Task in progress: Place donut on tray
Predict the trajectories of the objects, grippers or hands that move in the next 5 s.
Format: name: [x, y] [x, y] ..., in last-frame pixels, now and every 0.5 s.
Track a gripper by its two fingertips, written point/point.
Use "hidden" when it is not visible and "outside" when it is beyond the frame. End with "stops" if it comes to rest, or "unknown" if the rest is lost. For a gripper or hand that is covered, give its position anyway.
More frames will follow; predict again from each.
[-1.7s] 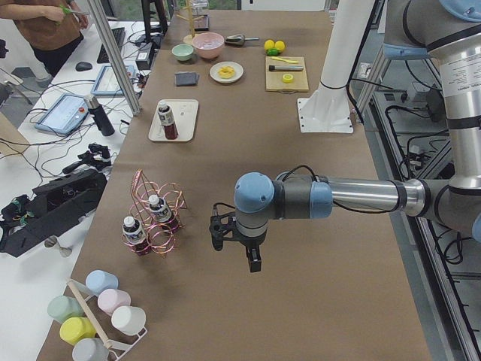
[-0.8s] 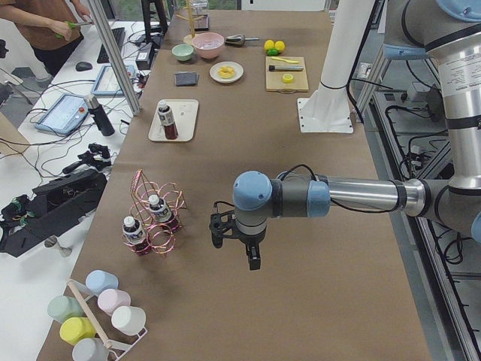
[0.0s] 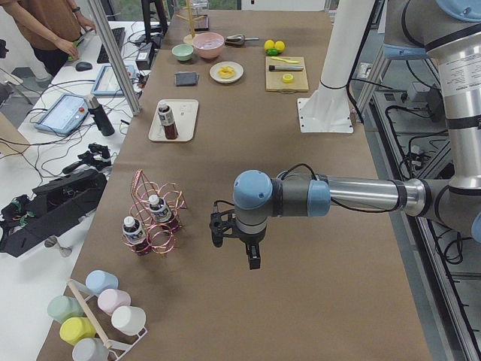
left gripper: outside outside outside outside outside outside outside [228, 26]/[232, 20] [228, 35]/[233, 29] [228, 51]/[233, 45] [229, 62]/[234, 57]

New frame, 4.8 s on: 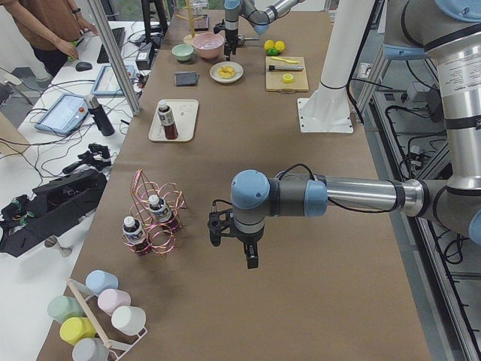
white plate: [226, 72] [226, 72] [225, 72] [220, 74] [214, 76] [206, 82] [196, 92] [186, 103] [181, 108] [179, 109] [178, 112]
yellow donut: [226, 71] [226, 71] [225, 72] [220, 73] [214, 75] [206, 81] [195, 92] [185, 103] [179, 108] stops
left gripper: [228, 61]/[234, 55] [231, 64]/[235, 61] [234, 67]/[235, 65] [228, 67]/[230, 65] [222, 67]/[224, 65] [215, 72]/[217, 70] [206, 83]/[207, 81] [197, 93]/[198, 92] [192, 99]/[193, 98] [191, 100]/[192, 99] [189, 96]/[198, 92]

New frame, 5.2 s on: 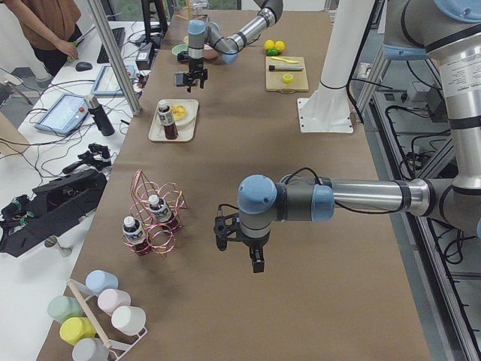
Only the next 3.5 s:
left gripper: [189, 92]/[202, 88] [210, 69]/[219, 64] [232, 45]/[237, 41] [241, 31]/[244, 28] [249, 20]/[249, 17] [253, 13]/[252, 10] stops

